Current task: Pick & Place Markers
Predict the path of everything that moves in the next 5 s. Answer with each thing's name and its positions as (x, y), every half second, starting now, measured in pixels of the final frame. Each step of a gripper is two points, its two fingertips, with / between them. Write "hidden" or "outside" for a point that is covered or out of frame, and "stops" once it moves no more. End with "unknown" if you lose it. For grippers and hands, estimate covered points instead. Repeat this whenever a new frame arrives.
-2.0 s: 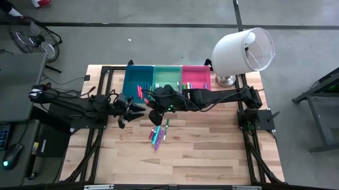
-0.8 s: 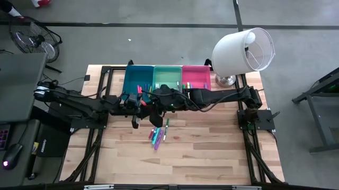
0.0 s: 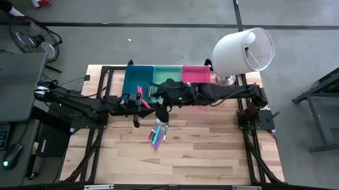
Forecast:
orange marker: (146, 103) (142, 90) (137, 83) (133, 77) (133, 77) (138, 89) (141, 95) stops
robot's left gripper: (157, 108)/(157, 109) (151, 93)/(151, 94) (142, 84)/(142, 84) (137, 83)/(137, 83) (137, 85)/(138, 85) (135, 91)/(136, 91) (136, 92)/(139, 92) (140, 81)/(144, 82) (141, 79)/(144, 82) (140, 82)/(141, 86) (137, 85)/(137, 90)
robot's right gripper: (148, 105)/(151, 97) (170, 93)/(175, 86) (177, 90)/(182, 83) (181, 86)/(187, 80) (187, 81)/(193, 76) (192, 78)/(197, 71) (192, 80)/(197, 73) (191, 92)/(194, 85) (187, 108)/(193, 103) (174, 116)/(181, 116) (170, 115)/(176, 115)

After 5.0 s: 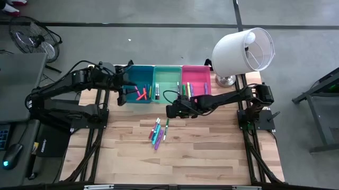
green and white marker: (166, 129) (166, 129) (166, 129) (166, 129) (166, 129) (168, 130) (170, 130) (171, 131) (171, 131) (169, 122) (167, 104)
robot's left gripper: (137, 85)/(137, 90) (125, 86)/(126, 91) (118, 95)/(118, 99) (116, 99)/(115, 104) stops
robot's right gripper: (170, 115)/(176, 115) (167, 118)/(174, 117) (160, 120)/(167, 120) (163, 127)/(170, 128) (167, 130)/(174, 131) (170, 131)/(175, 131) (171, 132)/(172, 132) (171, 132)/(172, 132) (171, 131)/(172, 131) (170, 127)/(170, 127) (167, 103)/(167, 103)

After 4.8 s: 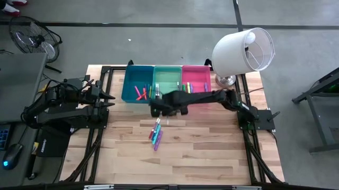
green and white marker: (168, 113) (167, 89) (165, 85) (164, 89) stops
robot's left gripper: (115, 100)/(115, 104) (116, 98)/(116, 102) (115, 94)/(116, 98) (115, 93)/(116, 96) (115, 93)/(116, 96) (115, 94)/(116, 97) (115, 96)/(116, 99) (115, 101)/(115, 105) stops
robot's right gripper: (167, 115)/(168, 115) (166, 91)/(167, 91) (162, 83)/(163, 83) (163, 88)/(165, 88) (161, 91)/(163, 91) (157, 95)/(160, 95) (156, 121)/(160, 121) (161, 130)/(166, 130) (159, 135)/(165, 136) (158, 140)/(165, 140) (163, 146)/(170, 146)

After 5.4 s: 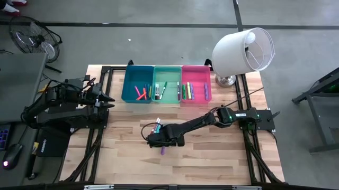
purple highlighter: (163, 145) (166, 144) (168, 143) (171, 142) (179, 119) (187, 94) (190, 90) (193, 91) stops
robot's right gripper: (164, 145)/(170, 145) (166, 145)/(172, 145) (169, 144)/(171, 144) (170, 142)/(172, 141) (177, 121)/(179, 121) (184, 94)/(186, 93) (189, 82)/(191, 82) (194, 91)/(195, 91) (190, 94)/(197, 93) (185, 86)/(192, 86) (168, 96)/(175, 96)

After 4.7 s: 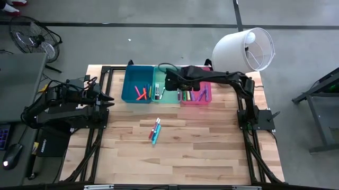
teal highlighter: (156, 135) (156, 135) (156, 135) (156, 135) (156, 135) (156, 135) (158, 135) (163, 137) (166, 137) (168, 138) (173, 129)
red and white marker: (154, 128) (154, 128) (154, 128) (154, 128) (154, 128) (154, 128) (153, 128) (149, 126) (145, 124) stops
robot's right gripper: (178, 87)/(184, 88) (163, 104)/(169, 105) (153, 124)/(159, 125) (155, 130)/(161, 131) (153, 134)/(159, 134) (155, 134)/(160, 135) (156, 136)/(161, 136) (163, 139)/(168, 138) (165, 138)/(170, 138) (169, 138)/(173, 138) (171, 139)/(173, 139)

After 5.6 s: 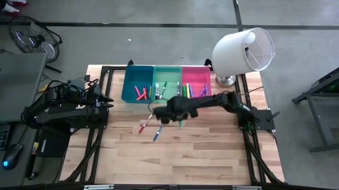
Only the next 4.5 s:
teal highlighter: (180, 117) (185, 93) (192, 88) (194, 88) (196, 89) stops
robot's left gripper: (113, 102)/(114, 106) (113, 101)/(114, 104) (113, 101)/(114, 104) (113, 100)/(114, 103) (113, 100)/(114, 103) (113, 100)/(114, 103) (113, 100)/(114, 103) (115, 106)/(115, 109) (123, 109)/(124, 111) (132, 113)/(133, 115)
robot's right gripper: (179, 119)/(180, 119) (184, 94)/(186, 93) (191, 87)/(193, 86) (193, 93)/(194, 93) (191, 92)/(197, 90) (190, 88)/(195, 87) (180, 90)/(184, 89) (175, 109)/(175, 109) (188, 118)/(188, 118) (196, 119)/(196, 119)

